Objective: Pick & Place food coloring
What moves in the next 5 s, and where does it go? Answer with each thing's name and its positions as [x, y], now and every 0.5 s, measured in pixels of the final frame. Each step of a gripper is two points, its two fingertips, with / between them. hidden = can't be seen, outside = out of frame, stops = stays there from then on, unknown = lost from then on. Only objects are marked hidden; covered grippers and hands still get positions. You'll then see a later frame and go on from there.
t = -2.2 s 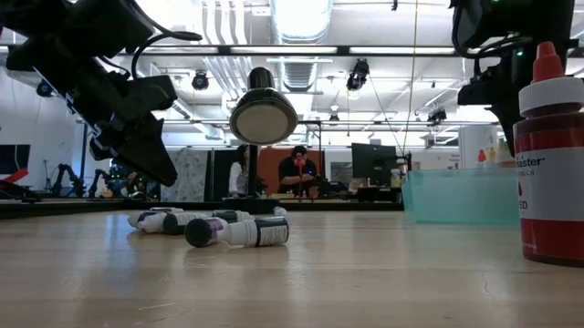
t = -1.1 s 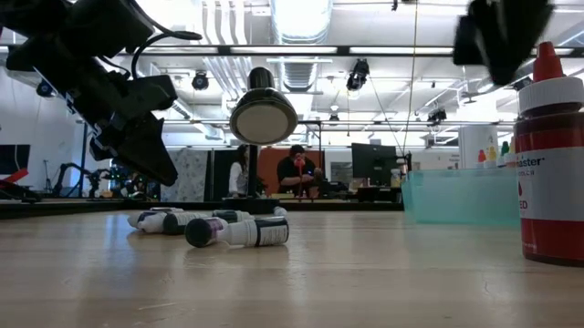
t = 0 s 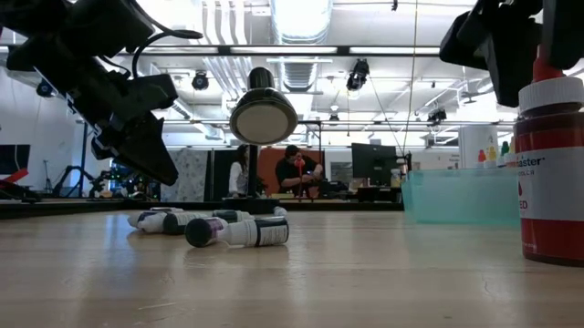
large red food coloring bottle: [557, 169] [560, 169] [555, 169] [487, 118] [518, 121] [539, 141] [550, 161] [558, 178] stops
small dark bottle with white cap: [278, 213] [278, 213] [278, 213] [278, 213] [278, 213] [278, 213] [278, 213] [278, 213] [278, 213] [281, 214] [328, 161]
robot's left gripper: [173, 182]/[177, 180] [169, 186]/[173, 185] [165, 191]/[169, 190] [165, 191]/[170, 189] [168, 189]/[172, 187] [167, 191]/[171, 188] [205, 154]/[208, 150] [254, 162]/[255, 161] [285, 186]/[279, 191] [287, 220]/[280, 223] [318, 192]/[316, 193]
robot's right gripper: [553, 71]/[509, 103] outside/[531, 110] [564, 100]/[523, 118] [491, 98]/[486, 103] [507, 79]/[518, 80] [555, 148]/[572, 147] [536, 113]/[562, 115] [504, 63]/[529, 73] [537, 54]/[547, 67] [524, 41]/[531, 55] [523, 51]/[530, 63]

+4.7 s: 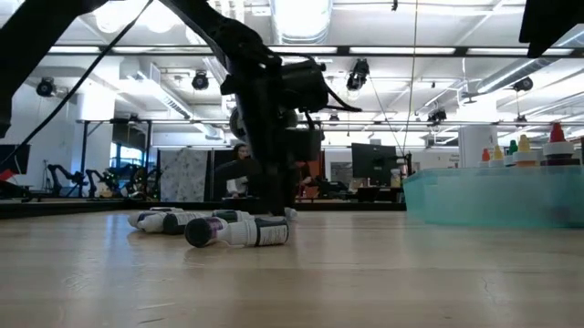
small dark bottle with white cap: [283, 214] [359, 125] [438, 116] [446, 150] [454, 185] [462, 210] [465, 217] stops
robot's left gripper: [285, 221]/[280, 224] [368, 125]/[368, 126] [451, 111]/[452, 110] [461, 162]/[463, 162] [453, 172]/[457, 172] [452, 137]/[456, 135] [373, 123]/[376, 122] [211, 179]/[215, 179] [160, 201]/[163, 200] [169, 199]/[172, 198] [159, 224]/[163, 224]
robot's right gripper: [525, 44]/[532, 57] [523, 53]/[531, 64] [522, 53]/[533, 64] [523, 54]/[533, 64] [523, 54]/[533, 64] [524, 54]/[533, 64] [526, 65]/[537, 74] [522, 69]/[534, 78] [512, 67]/[529, 78] [506, 64]/[524, 77] [509, 75]/[528, 86]

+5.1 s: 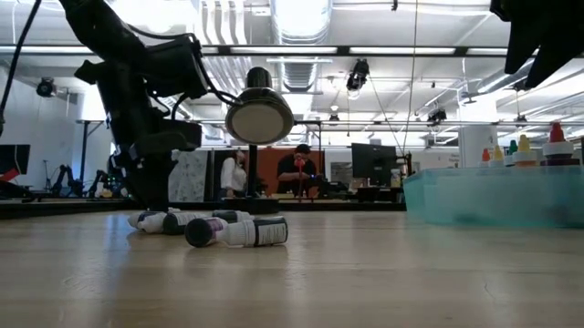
small dark bottle with white cap: [164, 213] [245, 165] [379, 118] [412, 151] [445, 183] [478, 216] [481, 216] [484, 217] stops
small green bottle with white cap: [233, 218] [233, 218] [233, 218] [233, 218] [233, 218] [233, 218] [237, 218] [242, 218] [246, 218] [358, 218] [452, 219]
robot's left gripper: [160, 223]/[164, 223] [243, 172]/[245, 171] [379, 124]/[382, 122] [446, 153]/[449, 151] [446, 162]/[458, 157] [376, 117]/[381, 112] [207, 150]/[203, 145] [191, 193]/[186, 193] [230, 230]/[226, 233] [293, 227]/[291, 228] [271, 214]/[271, 214]
robot's right gripper: [509, 75]/[528, 86] [509, 75]/[528, 86] [488, 64]/[508, 78] [474, 49]/[493, 65] [486, 55]/[502, 70] [449, 17]/[461, 43] [424, 24]/[442, 54] [401, 76]/[424, 101] [408, 90]/[427, 112] [451, 149]/[464, 160] [458, 187]/[483, 192]

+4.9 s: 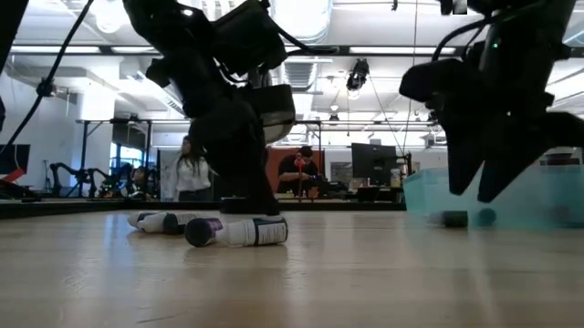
small green bottle with white cap: [448, 219] [460, 220] [461, 220] [461, 219] [461, 219] [461, 219] [467, 219] [478, 220] [494, 219] [525, 220] [575, 221]
robot's left gripper: [274, 215]/[273, 215] [272, 209]/[271, 210] [256, 219]/[254, 221] [245, 226]/[243, 227] [245, 225]/[243, 227] [244, 226]/[242, 227] [236, 229]/[234, 230] [227, 232]/[225, 234] stops
robot's right gripper: [456, 195]/[480, 201] [442, 171]/[469, 177] [443, 174]/[471, 175] [448, 187]/[472, 183] [444, 187]/[461, 181] [435, 166]/[437, 163] [470, 200]/[457, 193] [482, 219]/[467, 211] [470, 228]/[455, 221] [472, 225]/[470, 224] [478, 171]/[477, 171]

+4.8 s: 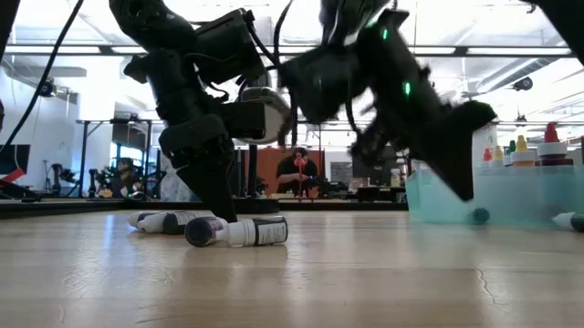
small green bottle with white cap: [576, 221] [573, 221] [576, 221] [575, 221] [574, 221] [547, 193] [491, 131] hidden hidden hidden hidden
robot's left gripper: [225, 233]/[224, 234] [227, 232]/[225, 234] [225, 233]/[221, 235] [221, 235]/[218, 237] [222, 234]/[219, 236] [223, 234]/[222, 235] [226, 233]/[224, 234] [229, 232]/[227, 233] [216, 235]/[214, 237] [201, 208]/[198, 208] [137, 216]/[134, 214]
robot's right gripper: [469, 199]/[469, 199] [513, 112]/[527, 112] outside outside outside [578, 239]/outside [486, 161]/[492, 162] [470, 133]/[480, 131] [446, 114]/[473, 112] [413, 75]/[439, 83] [408, 70]/[431, 79]

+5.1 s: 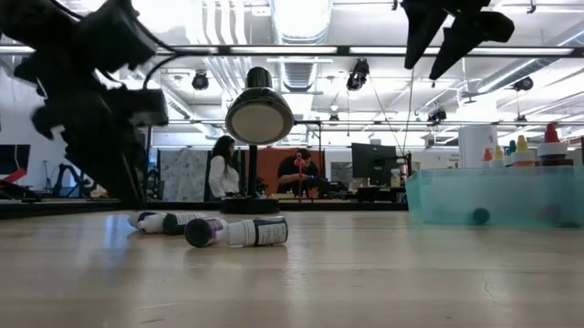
small reddish bottle with white cap: hidden hidden hidden hidden hidden hidden hidden hidden hidden [282, 128] [395, 121]
black desk lamp: [257, 135] [257, 135] [257, 135] [257, 135] [257, 135] [257, 135] [257, 135] [257, 135] [257, 135] [261, 135] [270, 136]
robot's left gripper: [139, 209]/[134, 206] [103, 206]/[96, 202] [40, 195]/[20, 194] outside outside outside outside outside [104, 189]/[105, 189] [309, 103]/[311, 99] [427, 97]/[430, 94]
robot's right gripper: [408, 70]/[430, 79] [418, 71]/[431, 79] [399, 78]/[410, 83] [395, 86]/[406, 89] [389, 85]/[399, 88] [389, 85]/[399, 88] [389, 85]/[399, 88] [388, 85]/[399, 88] [381, 43]/[394, 51] [397, 18]/[411, 31] outside/[429, 12]

